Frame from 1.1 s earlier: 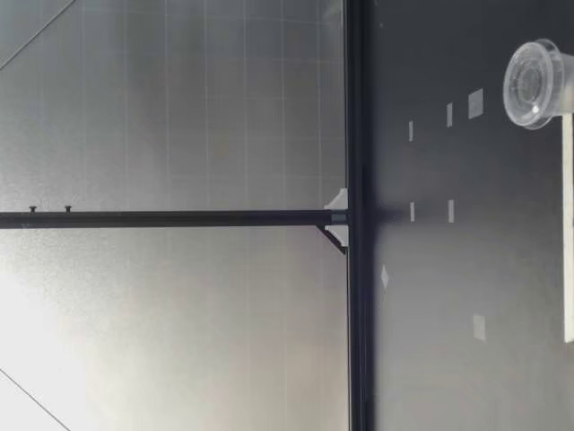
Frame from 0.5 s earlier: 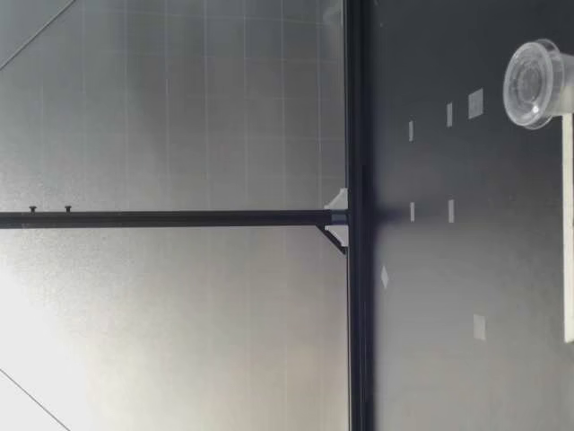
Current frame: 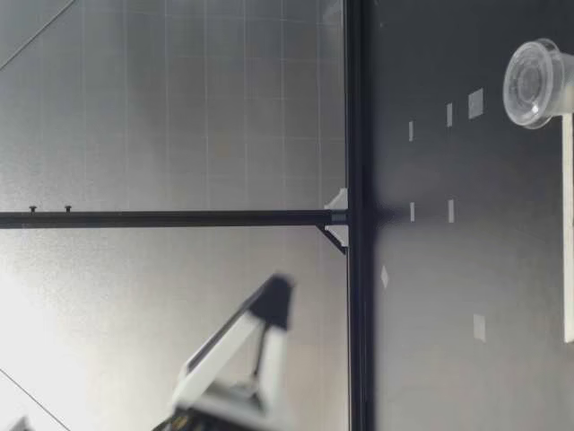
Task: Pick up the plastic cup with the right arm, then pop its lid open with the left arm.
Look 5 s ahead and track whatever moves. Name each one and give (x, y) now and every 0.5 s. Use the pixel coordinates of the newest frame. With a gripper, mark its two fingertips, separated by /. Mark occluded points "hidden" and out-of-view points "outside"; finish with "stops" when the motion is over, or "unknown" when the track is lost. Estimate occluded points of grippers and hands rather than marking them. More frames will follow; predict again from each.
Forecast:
clear plastic cup with lid: (542, 84) (542, 84) (542, 84) (542, 84) (542, 84) (542, 84) (541, 86) (540, 88) (549, 83) (554, 80) (554, 81)
left gripper: (284, 278)/(279, 277) (388, 166)/(382, 164) (453, 140)/(446, 138) (463, 135)/(455, 133) (496, 121)/(489, 119) (511, 120)/(504, 119) (521, 111)/(513, 110) (528, 107)/(520, 105) (547, 124)/(539, 121) (541, 147)/(533, 144) (513, 167)/(505, 165)
right gripper: outside outside outside (549, 16)/(522, 37) (572, 31)/(544, 44) (572, 43)/(552, 59) (572, 56)/(546, 66) (572, 66)/(546, 74) (572, 75)/(551, 84) (572, 82)/(556, 90) (572, 88)/(558, 91)

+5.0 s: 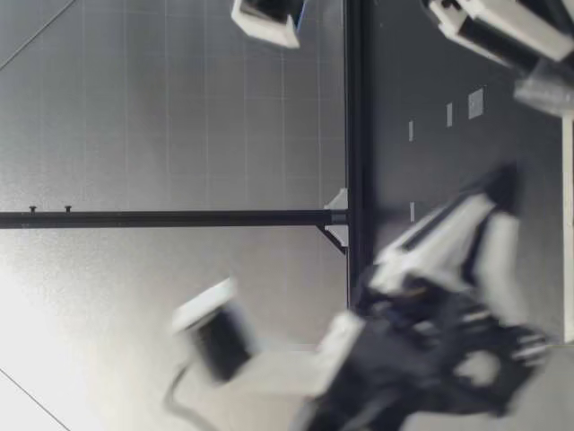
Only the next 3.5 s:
clear plastic cup with lid: (554, 81) (334, 87) (226, 91) (243, 100) (245, 89) (248, 78) (257, 84) (271, 87)
left gripper: (513, 167)/(505, 165) (347, 193)/(295, 191) (288, 169)/(170, 170) (262, 162)/(158, 167) (270, 185)/(200, 185) (278, 207)/(243, 204) (270, 213)/(253, 207) (265, 212)/(253, 207)
right gripper: (572, 88)/(558, 91) (363, 91)/(347, 100) (250, 106)/(243, 119) (270, 118)/(265, 129) (275, 111)/(274, 126) (281, 104)/(283, 123) (292, 112)/(295, 131) (308, 114)/(308, 133)

